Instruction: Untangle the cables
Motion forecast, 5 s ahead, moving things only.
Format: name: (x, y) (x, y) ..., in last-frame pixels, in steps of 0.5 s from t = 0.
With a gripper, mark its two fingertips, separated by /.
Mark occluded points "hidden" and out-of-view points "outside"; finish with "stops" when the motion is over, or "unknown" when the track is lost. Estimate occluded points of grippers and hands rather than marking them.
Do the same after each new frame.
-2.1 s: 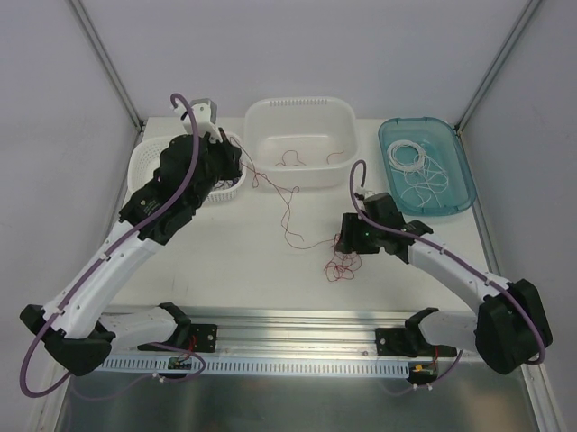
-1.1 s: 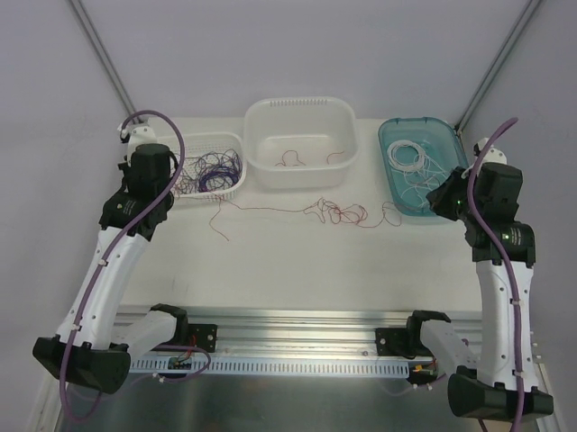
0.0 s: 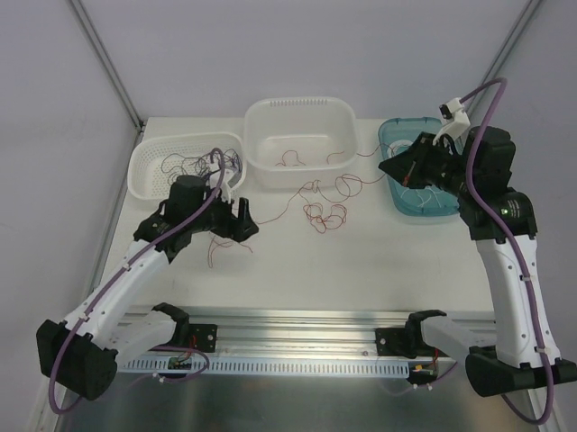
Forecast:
thin red cable: (346, 185) (344, 186) (346, 188) (348, 192) (365, 206) (369, 210) (363, 209) (356, 207) (349, 206) (334, 206) (325, 190)
thin red cable: (324, 214) (324, 214) (324, 214) (324, 214) (322, 214) (283, 219) (278, 220) (275, 220) stops
long thin red cable: (243, 229) (243, 229) (243, 231) (245, 231) (235, 243) (219, 264) stops
robot's left gripper: (237, 218)/(257, 227) (277, 202)/(294, 214) (294, 198)/(305, 207) (305, 199)/(305, 199) (281, 202)/(282, 202) (241, 219)/(242, 219) (236, 215)/(241, 214) (254, 208)/(278, 221) (292, 195)/(308, 219) (324, 202)/(327, 207) (326, 174)/(326, 174)
robot's right gripper: (382, 164)/(382, 164) (374, 165)/(374, 165) (377, 170)/(377, 170) (382, 180)/(382, 180) (409, 197)/(409, 197) (438, 195)/(438, 195) (403, 188)/(403, 188) (376, 176)/(376, 176) (364, 173)/(364, 173) (358, 175)/(358, 175) (355, 194)/(378, 186)

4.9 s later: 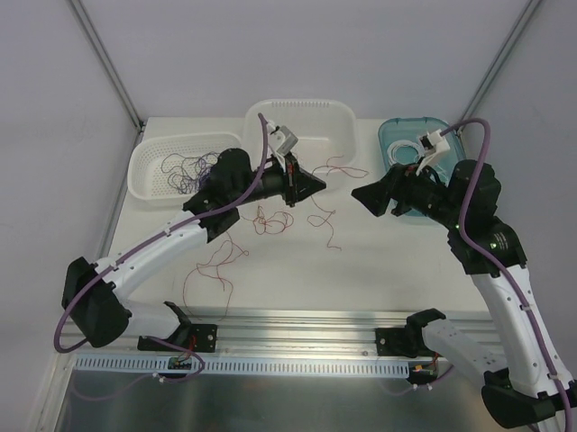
thin red cable: (331, 200) (289, 122) (290, 98) (290, 120) (290, 144) (290, 153) stops
thin red cable: (272, 221) (272, 221) (272, 221) (272, 221) (272, 221) (273, 222) (275, 224) (292, 230) (296, 235) (299, 239) (318, 226)
robot's left gripper: (326, 183)/(326, 183) (319, 99)/(319, 99) (308, 65)/(309, 66) (287, 123)/(314, 131) (238, 172)/(269, 176) (220, 223)/(251, 224) (221, 228)/(251, 229) (229, 231)/(258, 231) (251, 231)/(271, 220) (267, 230)/(268, 229) (224, 220)/(225, 219)
robot's right gripper: (354, 190)/(374, 184) (370, 210)/(399, 200) (367, 220)/(396, 211) (358, 225)/(385, 217) (320, 226)/(343, 220) (286, 224)/(300, 225) (287, 222)/(287, 222) (304, 226)/(304, 226) (309, 232)/(309, 232) (314, 236)/(314, 236) (363, 229)/(363, 229)

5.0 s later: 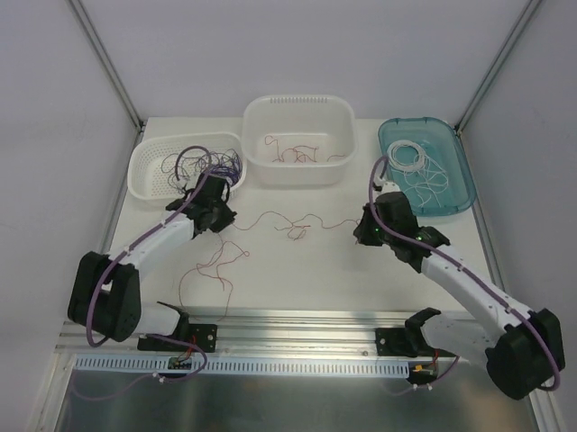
thin red cable: (311, 226) (417, 235) (378, 217) (350, 152) (341, 115) (310, 146) (304, 154) stops
long thin red cable: (223, 257) (206, 261) (206, 267) (230, 267) (237, 270) (238, 271) (238, 271) (236, 272) (234, 273) (261, 196) (281, 101)
robot's left gripper: (232, 220)/(233, 220) (185, 231)/(185, 230) (189, 235)/(190, 235) (248, 239)/(249, 239) (250, 229)/(279, 235) (232, 251)/(261, 256) (229, 260)/(259, 261) (238, 257)/(268, 258) (255, 260)/(256, 260) (271, 182)/(272, 182) (274, 42)/(275, 42)
robot's right gripper: (355, 232)/(355, 232) (404, 203)/(404, 203) (412, 179)/(412, 179) (385, 145)/(385, 145) (354, 99)/(354, 99) (320, 106)/(343, 107) (338, 155)/(365, 153) (356, 198)/(385, 195) (363, 209)/(393, 206) (377, 215)/(410, 213) (386, 219)/(420, 217)

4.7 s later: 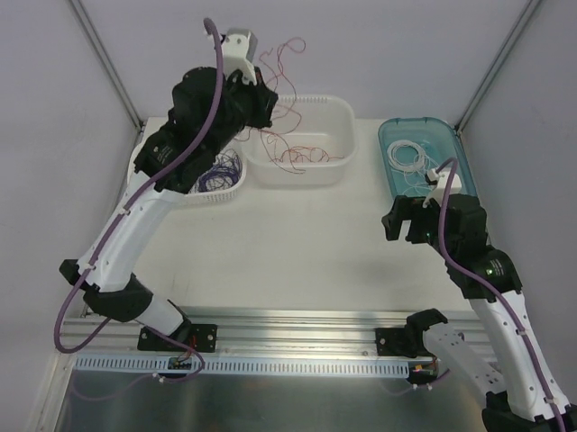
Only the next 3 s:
long thin red cable: (279, 106) (282, 96) (285, 109) (289, 143) stops
robot's left gripper: (276, 95)/(277, 95) (280, 41)/(281, 41) (284, 74)/(288, 74) (252, 128)/(283, 128) (183, 211)/(218, 205) (144, 259)/(173, 247) (148, 270)/(175, 260)
robot's right gripper: (385, 218)/(418, 216) (385, 220)/(418, 217) (385, 225)/(418, 223) (386, 232)/(419, 229) (404, 238)/(441, 238) (442, 250)/(483, 259) (455, 261)/(497, 274)

